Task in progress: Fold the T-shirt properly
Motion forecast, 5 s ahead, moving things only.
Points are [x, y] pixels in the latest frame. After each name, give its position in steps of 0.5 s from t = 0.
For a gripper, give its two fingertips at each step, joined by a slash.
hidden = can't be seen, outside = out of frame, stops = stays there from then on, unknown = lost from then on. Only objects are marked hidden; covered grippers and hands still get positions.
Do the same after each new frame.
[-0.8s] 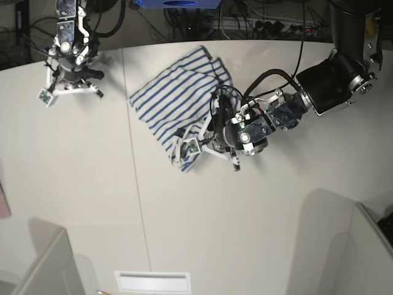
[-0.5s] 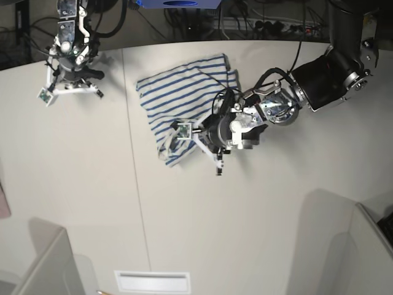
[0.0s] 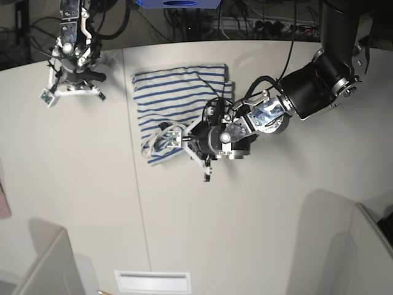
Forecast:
blue and white striped T-shirt: [184, 112] [183, 122] [182, 128] stops
robot's left gripper: [193, 142]/[193, 136] [192, 154]/[192, 148] [191, 180]/[192, 148] [165, 217]/[162, 178] [239, 164]/[239, 163] [243, 92]/[242, 92] [253, 41]/[253, 40] outside outside [271, 1]/[271, 1] [268, 3]/[268, 3]
robot's right gripper: [71, 94]/[71, 94] [71, 99]/[71, 99] [72, 99]/[72, 99] [72, 100]/[72, 100] [57, 112]/[57, 112] [43, 84]/[43, 84] [65, 34]/[64, 34] [113, 6]/[113, 6] outside outside [131, 5]/[131, 5]

